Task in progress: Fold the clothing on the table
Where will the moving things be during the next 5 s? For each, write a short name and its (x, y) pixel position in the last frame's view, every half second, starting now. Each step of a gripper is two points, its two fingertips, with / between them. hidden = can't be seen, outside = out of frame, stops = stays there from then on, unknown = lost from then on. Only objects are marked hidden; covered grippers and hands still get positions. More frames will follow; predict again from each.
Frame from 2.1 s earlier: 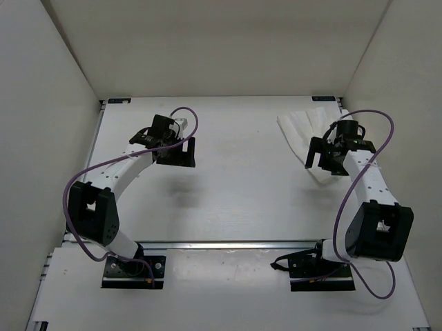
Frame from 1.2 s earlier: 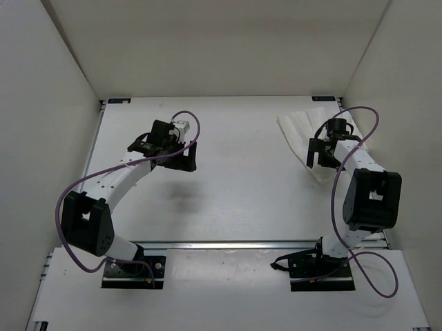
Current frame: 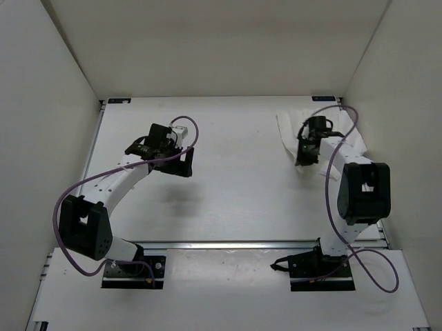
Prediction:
white pleated skirt: (318, 139) (221, 142) (227, 167) (228, 168) (236, 176) (239, 182) (239, 183) (204, 188) (203, 190) (205, 190) (207, 189)
robot's left gripper: (170, 168)/(191, 173) (144, 130)/(169, 128) (157, 142)/(182, 144) (174, 159)/(197, 162) (179, 153)/(201, 156) (224, 150)/(240, 160) (231, 171)/(231, 171) (190, 177)/(190, 177) (197, 187)/(197, 187) (190, 182)/(190, 182) (192, 187)/(192, 187)
robot's right gripper: (296, 164)/(296, 164) (251, 103)/(251, 103) (267, 170)/(284, 176) (263, 172)/(275, 175) (274, 195)/(279, 197) (285, 193)/(293, 196) (294, 192)/(294, 192) (282, 184)/(282, 184) (239, 201)/(239, 201) (254, 190)/(254, 190) (257, 161)/(257, 161)

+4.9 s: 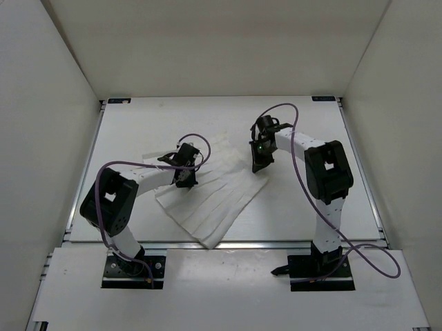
white pleated skirt: (207, 188) (211, 191) (208, 190) (209, 188) (223, 187) (224, 187) (224, 187) (224, 187) (223, 173) (229, 106) (237, 138)
robot's left gripper: (190, 185)/(190, 185) (200, 182)/(200, 182) (183, 157)/(183, 157) (181, 174)/(181, 174) (188, 186)/(188, 186) (172, 137)/(193, 136) (183, 141)/(200, 140) (187, 143)/(200, 141) (198, 137)/(198, 137) (197, 76)/(197, 76) (205, 163)/(205, 163)
robot's right gripper: (254, 171)/(254, 171) (264, 143)/(264, 143) (247, 199)/(247, 199) (242, 198)/(242, 198) (263, 180)/(263, 180) (266, 143)/(282, 146) (252, 148)/(269, 151) (254, 147)/(266, 149) (262, 150)/(262, 150) (282, 67)/(282, 67) (273, 171)/(273, 171)

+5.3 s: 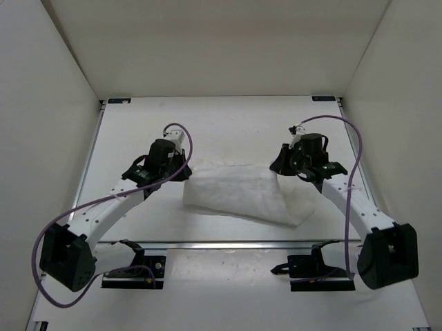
white pleated skirt: (243, 193) (246, 188) (254, 107) (242, 142) (239, 191) (241, 133) (242, 78) (235, 134) (228, 190) (223, 189) (220, 188)
robot's left gripper: (191, 171)/(191, 171) (205, 149)/(205, 149) (208, 71)/(209, 71) (202, 144)/(202, 144) (195, 167)/(195, 167) (208, 107)/(208, 107) (199, 104)/(199, 104) (192, 175)/(192, 175) (190, 181)/(190, 181) (180, 181)/(182, 181) (173, 158)/(192, 158)
robot's right gripper: (272, 168)/(272, 168) (278, 169)/(278, 169) (296, 82)/(296, 82) (282, 160)/(282, 160) (275, 179)/(275, 179) (286, 125)/(286, 125) (292, 120)/(292, 120) (276, 185)/(276, 185) (270, 175)/(270, 175) (262, 164)/(269, 164) (269, 150)/(286, 149)

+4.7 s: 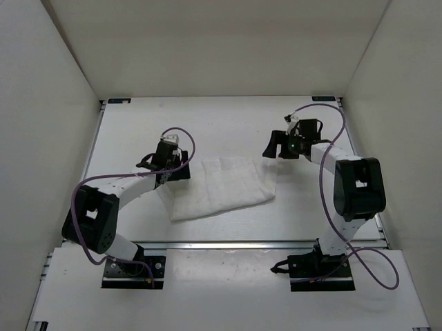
white pleated skirt: (220, 188) (220, 188) (220, 188) (220, 187) (221, 184) (226, 176) (231, 165) (234, 165) (238, 163) (228, 162) (222, 163)
robot's left gripper: (170, 175)/(188, 173) (183, 166)/(191, 166) (187, 188)/(187, 188) (186, 195)/(186, 195) (189, 191)/(189, 191) (198, 182)/(198, 182) (215, 175)/(215, 175) (227, 172)/(227, 172) (234, 169)/(234, 169) (225, 172)/(229, 168) (189, 148)/(201, 136)
robot's right gripper: (264, 155)/(278, 155) (271, 169)/(288, 169) (261, 184)/(277, 182) (260, 181)/(269, 179) (263, 179)/(263, 179) (267, 167)/(267, 167) (252, 145)/(252, 145) (233, 149)/(233, 149) (224, 163)/(224, 163) (221, 168)/(225, 167) (232, 151)/(243, 148)

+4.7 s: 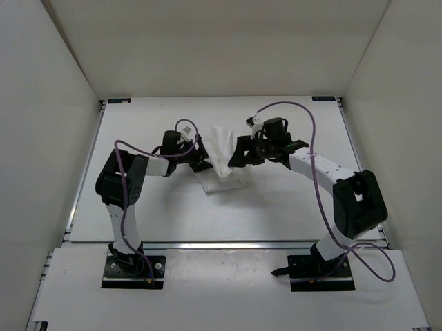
robot's left gripper: (211, 166)/(220, 155) (176, 140)/(191, 128) (206, 166)/(206, 166) (204, 184)/(204, 184) (204, 183)/(204, 183) (204, 183)/(204, 183) (204, 183)/(204, 183) (204, 183)/(204, 183) (204, 183)/(204, 183) (204, 183)/(204, 183) (199, 185)/(199, 185)
robot's right gripper: (229, 165)/(239, 162) (235, 156)/(241, 154) (234, 157)/(234, 157) (238, 169)/(238, 169) (233, 158)/(233, 158) (233, 189)/(233, 189) (228, 160)/(228, 160) (236, 180)/(236, 180) (234, 162)/(234, 162) (232, 139)/(232, 139) (236, 154)/(236, 154)

